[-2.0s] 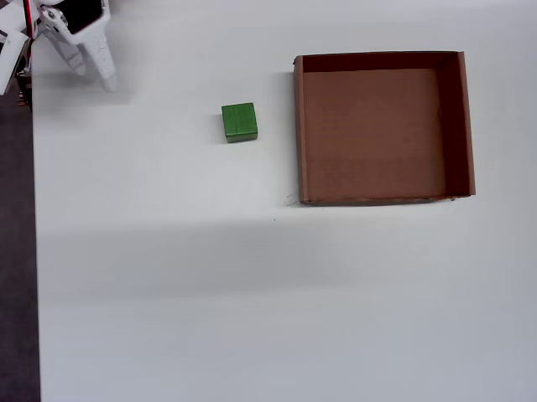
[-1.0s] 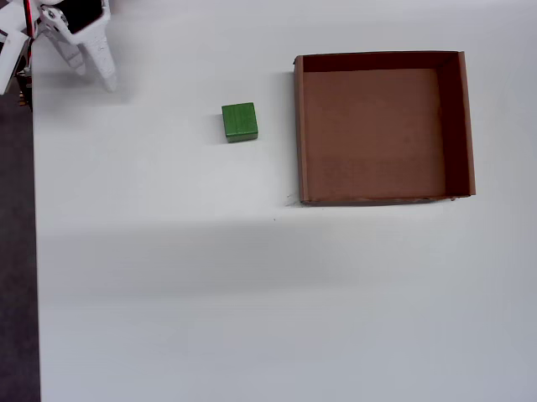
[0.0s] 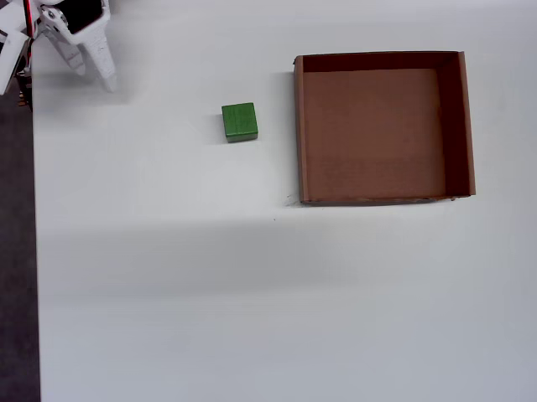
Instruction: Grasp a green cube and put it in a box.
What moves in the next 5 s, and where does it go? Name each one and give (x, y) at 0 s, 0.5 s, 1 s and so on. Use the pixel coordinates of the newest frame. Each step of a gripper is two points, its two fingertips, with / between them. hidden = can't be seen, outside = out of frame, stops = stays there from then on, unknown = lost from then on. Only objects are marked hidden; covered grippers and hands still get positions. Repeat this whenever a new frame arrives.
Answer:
gripper: (92, 58)/(100, 69) (91, 58)/(100, 69) (87, 77)/(97, 87) (119, 88)/(134, 96) (153, 93)/(170, 98) (174, 112)/(191, 117) (186, 123)/(209, 129) (201, 126)/(234, 135) (211, 123)/(245, 130) (214, 122)/(247, 129) (213, 114)/(245, 119)

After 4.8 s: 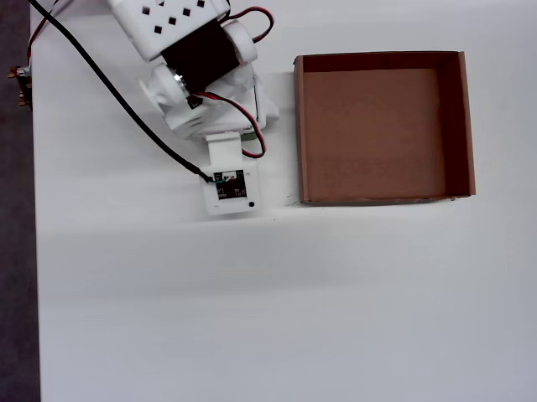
green cube: (240, 122) (237, 123) (235, 123) (232, 120) (242, 102) (276, 94) (314, 90) hidden hidden hidden hidden
gripper: (214, 115)/(247, 121) (212, 113)/(232, 116) (213, 112)/(226, 114) (212, 110)/(221, 111) (213, 101)/(223, 103) (246, 58)/(257, 57) (292, 77)/(303, 76) (316, 80)/(327, 78) (320, 76)/(330, 74) (319, 82)/(329, 80) (317, 84)/(332, 81)

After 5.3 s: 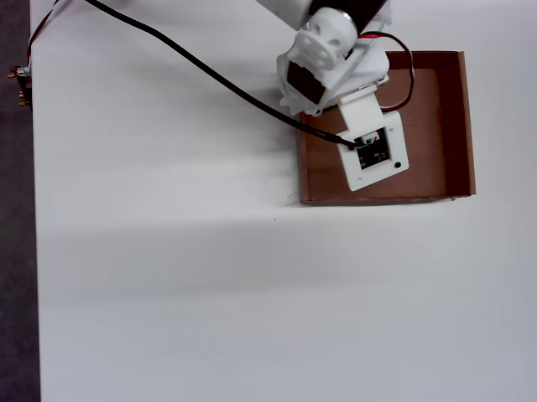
gripper: (314, 96)/(331, 93) (220, 76)/(239, 77) (96, 61)/(109, 70) (82, 62)/(89, 73) (79, 55)/(86, 67) stops

